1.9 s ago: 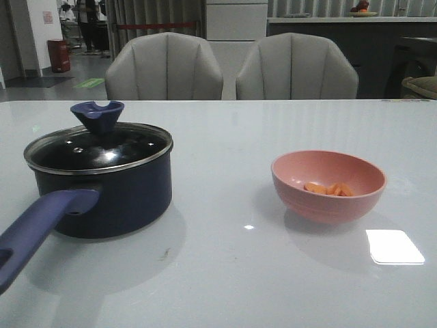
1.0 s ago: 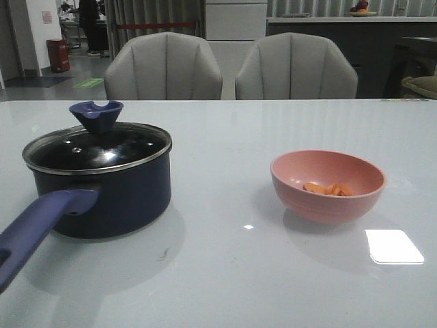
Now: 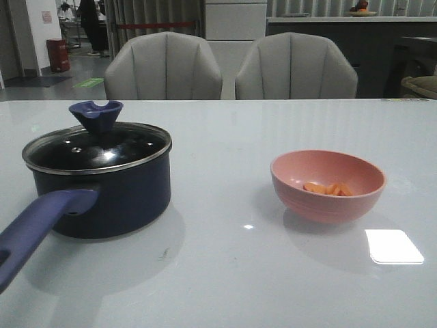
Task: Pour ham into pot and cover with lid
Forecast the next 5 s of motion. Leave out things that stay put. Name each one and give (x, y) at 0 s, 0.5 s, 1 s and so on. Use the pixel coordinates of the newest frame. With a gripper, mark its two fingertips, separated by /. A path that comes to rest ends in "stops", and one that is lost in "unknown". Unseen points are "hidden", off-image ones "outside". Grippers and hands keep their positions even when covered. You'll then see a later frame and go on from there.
glass lid with blue knob: (98, 142) (98, 142) (98, 142) (98, 142) (98, 142) (98, 142) (98, 142) (87, 127) (78, 113) hidden (0, 184)
robot's left gripper: outside outside (42, 132)/(102, 129) (130, 146)/(181, 146) (123, 156)/(175, 155) (129, 169)/(175, 168) (130, 173)/(167, 174) (131, 164)/(168, 164) (12, 133)/(56, 134) outside outside

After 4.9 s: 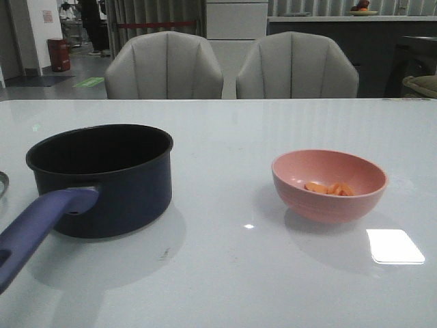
pink bowl: (329, 186) (329, 186) (329, 186) (329, 186) (329, 186) (329, 186) (329, 186) (329, 186) (329, 186) (329, 186) (320, 180)
robot's left gripper: outside outside/(6, 241) outside outside outside outside stops
robot's right gripper: outside outside outside outside outside outside outside outside (367, 85)/(414, 94) (335, 138)/(375, 145) (339, 154)/(353, 156)

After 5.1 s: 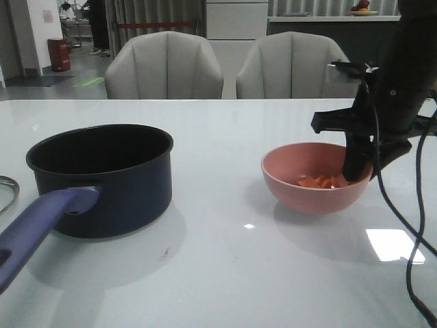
pink bowl: (317, 178) (223, 93) (125, 42) (87, 53) (77, 69) (127, 72) (207, 65) (286, 70) (353, 127) (356, 177) (354, 190)
orange ham slices: (322, 183) (226, 109) (129, 72) (102, 100) hidden hidden hidden hidden hidden hidden hidden
robot's right gripper: (337, 145)/(351, 147) (273, 21)/(286, 23) outside outside outside outside outside (327, 19)/(340, 22) (374, 99)/(387, 102) (372, 140)/(387, 143) (366, 125)/(393, 129)

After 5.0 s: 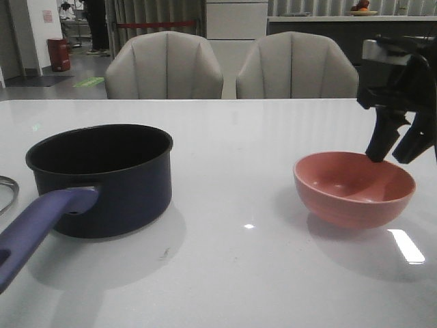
robot's left gripper: outside outside outside outside outside outside outside outside/(6, 216) outside outside/(1, 248) outside
robot's right gripper: (367, 124)/(393, 127) (412, 2)/outside outside outside outside outside stops

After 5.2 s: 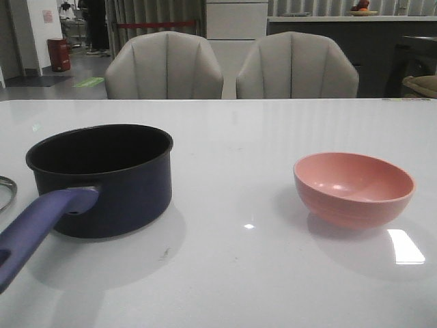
glass lid with blue knob: (0, 191) (0, 160) (0, 97) (73, 99) (95, 120) (94, 122) (94, 129) (95, 135) (97, 139) stops
robot's left gripper: outside outside (16, 133)/(55, 132) (111, 143)/(144, 145) (125, 151)/(157, 154) (125, 151)/(157, 154) (128, 162)/(160, 166) (129, 163)/(161, 167) (132, 173)/(164, 177) (129, 175)/(169, 180) (113, 112)/(157, 116)

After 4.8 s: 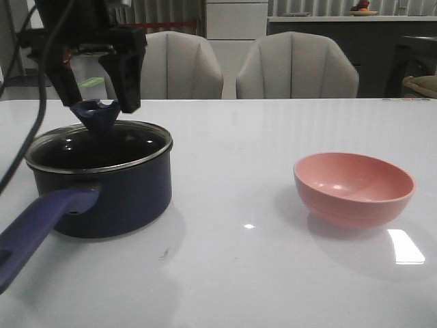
robot's left gripper: (125, 151)/(167, 156) (56, 84)/(107, 91) outside/(35, 98) outside outside outside outside outside stops

